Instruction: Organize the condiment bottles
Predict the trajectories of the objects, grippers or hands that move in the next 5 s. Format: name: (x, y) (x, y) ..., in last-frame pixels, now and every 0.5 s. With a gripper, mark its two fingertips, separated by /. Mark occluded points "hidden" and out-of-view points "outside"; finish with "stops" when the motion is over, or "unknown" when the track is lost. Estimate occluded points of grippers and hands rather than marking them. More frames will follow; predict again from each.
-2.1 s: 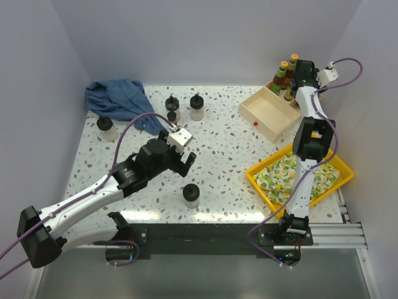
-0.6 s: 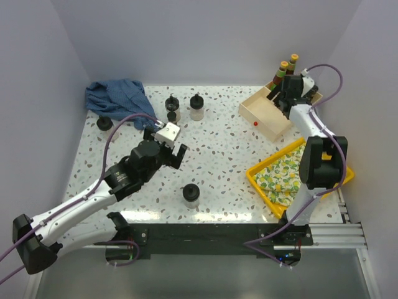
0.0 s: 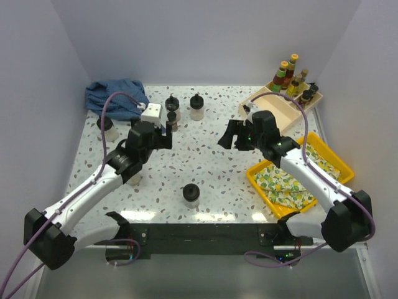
small black-capped spice jar: (172, 121) (172, 121) (173, 121) (180, 123) (210, 133) (225, 144) (229, 147) (229, 148) (229, 148) (229, 148) (235, 138)
robot's left gripper: (148, 129)/(170, 132) (159, 115)/(178, 117) (161, 109)/(177, 112) (169, 113)/(178, 115) (210, 124)/(218, 129) (226, 137)/(234, 142) (216, 123)/(236, 132) (170, 123)/(192, 133) (162, 146)/(182, 157) (160, 144)/(180, 155) (159, 144)/(179, 155)
robot's right gripper: (219, 141)/(234, 142) (224, 150)/(238, 148) (221, 151)/(235, 149) (223, 150)/(237, 148) (235, 160)/(249, 158) (244, 165)/(259, 163) (243, 166)/(260, 165) (236, 156)/(253, 157) (225, 144)/(243, 144) (224, 142)/(238, 141) (227, 140)/(235, 139)

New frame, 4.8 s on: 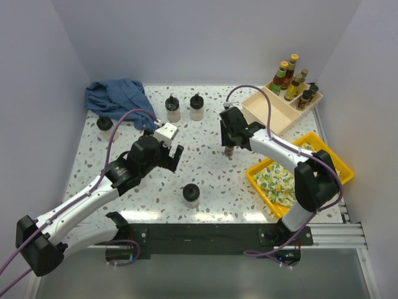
small black-capped spice jar: (229, 148) (246, 115) hidden hidden hidden (297, 101) stops
robot's left gripper: (159, 144)/(179, 155) (159, 144)/(179, 155) (159, 144)/(179, 155) (159, 145)/(179, 155) (159, 145)/(179, 156) (159, 146)/(179, 157) (159, 146)/(179, 157) (159, 146)/(179, 157) (157, 144)/(178, 155) (142, 136)/(166, 144) (131, 135)/(157, 140)
robot's right gripper: (226, 141)/(235, 140) (232, 110)/(242, 110) (280, 86)/(288, 90) (304, 81)/(310, 87) (303, 85)/(309, 91) (300, 92)/(306, 98) (300, 94)/(306, 99) (299, 94)/(308, 103) (294, 83)/(307, 96) (222, 123)/(242, 125) (185, 194)/(200, 178)

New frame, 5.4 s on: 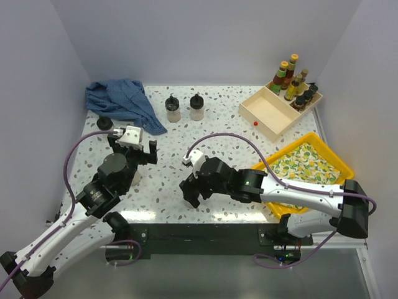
clear shaker with black lid: (191, 196) hidden hidden hidden hidden (260, 104) (261, 103) (261, 101) (262, 100) stops
robot's left gripper: (130, 135)/(155, 140) (130, 135)/(155, 140) (130, 135)/(155, 140) (130, 135)/(156, 140) (133, 136)/(158, 141) (134, 136)/(159, 142) (136, 136)/(160, 143) (136, 137)/(160, 143) (133, 137)/(158, 142) (129, 149)/(153, 146) (114, 161)/(136, 151)
robot's right gripper: (184, 197)/(199, 180) (184, 199)/(197, 183) (187, 196)/(196, 187) (191, 173)/(204, 164) (241, 102)/(256, 104) (258, 94)/(271, 97) (258, 95)/(270, 98) (257, 90)/(271, 95) (258, 87)/(277, 93) (228, 131)/(249, 132) (229, 152)/(249, 151)

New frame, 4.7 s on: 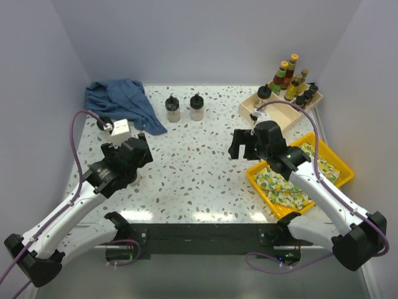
glossy-lidded shaker of beige powder: (131, 173) (131, 173) (132, 173) (149, 171) (200, 167) (203, 170) (203, 170) (203, 170) (205, 169) (236, 136) (269, 106)
robot's left gripper: (122, 155)/(144, 149) (118, 172)/(138, 161) (122, 173)/(136, 165) (139, 167)/(155, 165) (190, 161)/(205, 166) (194, 160)/(214, 168) (157, 138)/(178, 140) (142, 152)/(164, 155) stops
robot's right gripper: (229, 150)/(250, 149) (228, 156)/(248, 155) (229, 156)/(248, 154) (232, 159)/(251, 157) (238, 165)/(258, 163) (238, 166)/(258, 165) (218, 168)/(238, 166) (192, 169)/(213, 163) (199, 168)/(212, 164) (234, 119)/(249, 120) (264, 100)/(278, 104)

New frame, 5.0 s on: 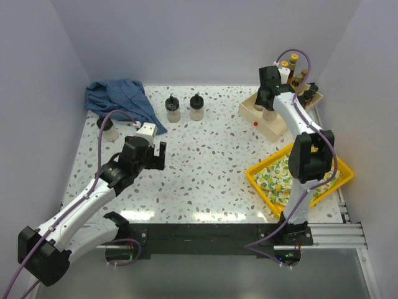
black-lidded shaker of white powder: (107, 128) (107, 128) (107, 128) (107, 128) (107, 128) (107, 128) (107, 128) hidden (107, 128) (109, 130) (121, 141)
robot's left gripper: (141, 152)/(163, 156) (142, 153)/(164, 157) (142, 154)/(164, 158) (142, 153)/(164, 157) (142, 153)/(163, 157) (140, 153)/(162, 157) (133, 151)/(155, 152) (101, 123)/(123, 115) (98, 128)/(117, 120) (99, 127)/(112, 121) (103, 136)/(116, 131)
robot's right gripper: (265, 103)/(278, 107) (269, 106)/(281, 110) (268, 96)/(284, 103) (272, 90)/(290, 100) (271, 107)/(276, 109) (271, 107)/(275, 108) (268, 111)/(275, 113) (245, 114)/(264, 118) (241, 133)/(259, 135) (240, 136)/(259, 138) (245, 138)/(264, 139)

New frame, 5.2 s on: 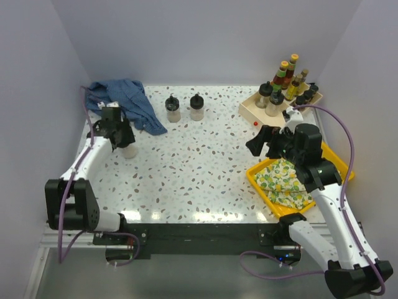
black-lidded shaker of white powder: (127, 146) (174, 161) (196, 167) (197, 167) (197, 167) (197, 167) (201, 168) (218, 155) (251, 121) hidden (278, 112)
robot's left gripper: (116, 143)/(130, 139) (164, 154)/(178, 156) (186, 159)/(203, 164) (174, 133)/(194, 139) (142, 130)/(165, 134) (131, 129)/(155, 129) (130, 130)/(154, 129) (141, 112)/(165, 114) (154, 116)/(176, 122) stops
robot's right gripper: (247, 143)/(266, 143) (249, 149)/(269, 150) (254, 158)/(274, 160) (245, 158)/(264, 161) (200, 158)/(220, 154) (183, 165)/(202, 157) (189, 162)/(202, 158) (209, 152)/(223, 148) (259, 104)/(274, 108) (275, 100)/(288, 104) (275, 106)/(288, 110)

